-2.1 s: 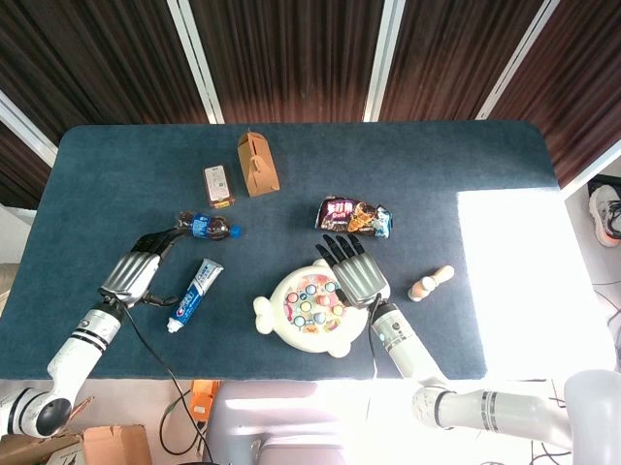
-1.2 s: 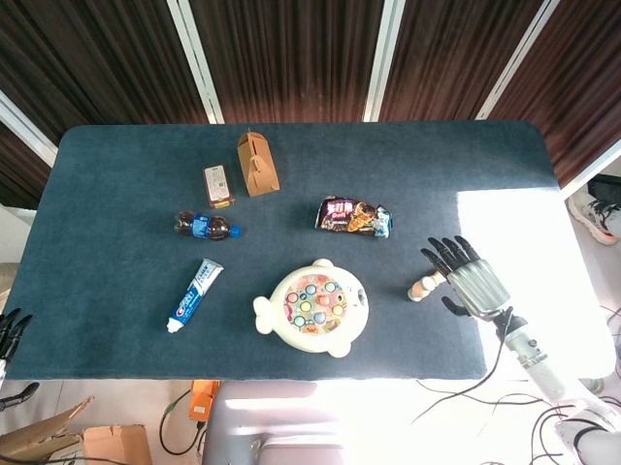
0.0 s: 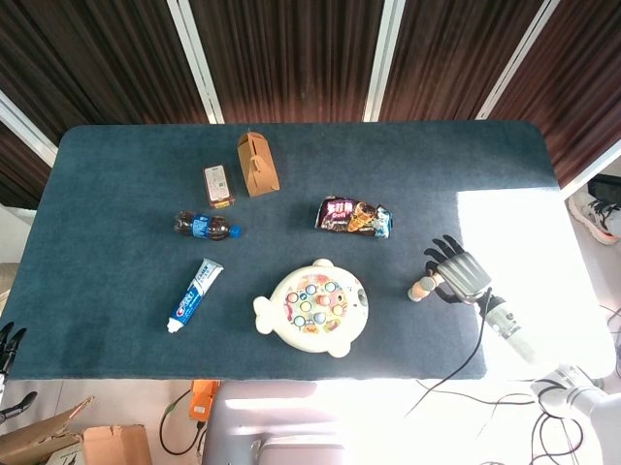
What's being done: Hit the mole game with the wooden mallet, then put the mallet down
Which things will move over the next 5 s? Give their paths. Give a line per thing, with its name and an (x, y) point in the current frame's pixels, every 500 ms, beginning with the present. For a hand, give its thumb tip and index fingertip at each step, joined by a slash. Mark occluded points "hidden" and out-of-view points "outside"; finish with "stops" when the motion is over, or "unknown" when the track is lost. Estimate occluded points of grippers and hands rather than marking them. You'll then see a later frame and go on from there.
wooden toy mallet: (430, 283) (432, 285) (430, 284) (428, 283) (426, 282) (423, 280) (418, 271) (374, 275) (334, 296) (333, 304) (331, 304)
left robot hand: (36, 393)/(25, 328) (35, 393)/(24, 329) (33, 394)/(23, 330) (32, 395)/(22, 331) (29, 396)/(21, 333) (26, 396)/(18, 334) (26, 396)/(18, 335) (25, 397)/(16, 336) (21, 398)/(12, 337) stops
right robot hand: (436, 288)/(427, 268) (432, 291)/(424, 271) (431, 290)/(423, 271) (429, 288)/(422, 271) (427, 288)/(420, 272) (422, 288)/(417, 270) (418, 279)/(413, 261) (374, 281)/(365, 263) (333, 300)/(318, 282) (331, 308)/(316, 292) (330, 308)/(316, 291)

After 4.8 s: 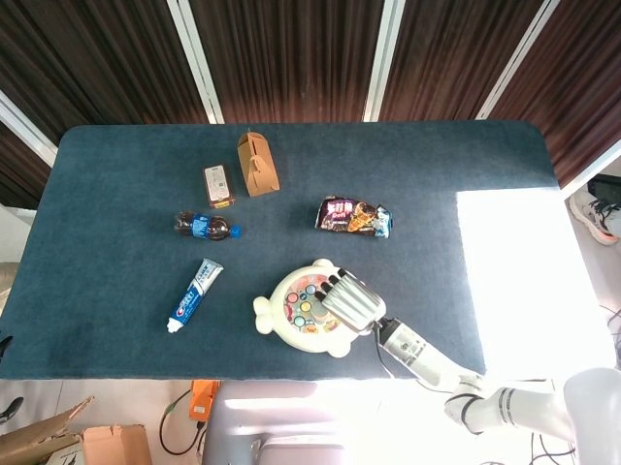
wooden toy mallet: (331, 307) (332, 299) (339, 289) (346, 286) (390, 269) (421, 275) (427, 278) (429, 280) (431, 281) stops
right robot hand: (329, 311)/(315, 294) (331, 302)/(317, 284) (338, 294)/(324, 275) (346, 291)/(332, 273) (391, 276)/(383, 255) (420, 283)/(414, 264) (425, 285)/(420, 266) (427, 287)/(422, 268) (429, 288)/(424, 269) (431, 289)/(426, 269) (433, 290)/(428, 270)

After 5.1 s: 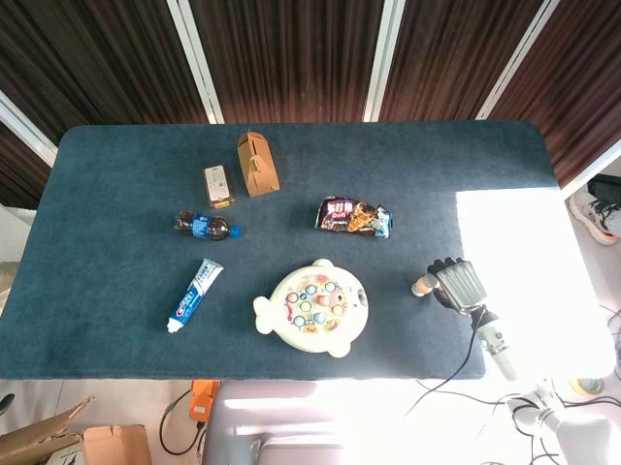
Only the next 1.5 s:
left robot hand: (14, 394)/(0, 334) (15, 394)/(0, 334) (17, 396)/(2, 335) (61, 402)/(50, 339)
right robot hand: (434, 291)/(428, 270) (437, 292)/(431, 270) (452, 294)/(441, 261) (514, 344)/(519, 290)

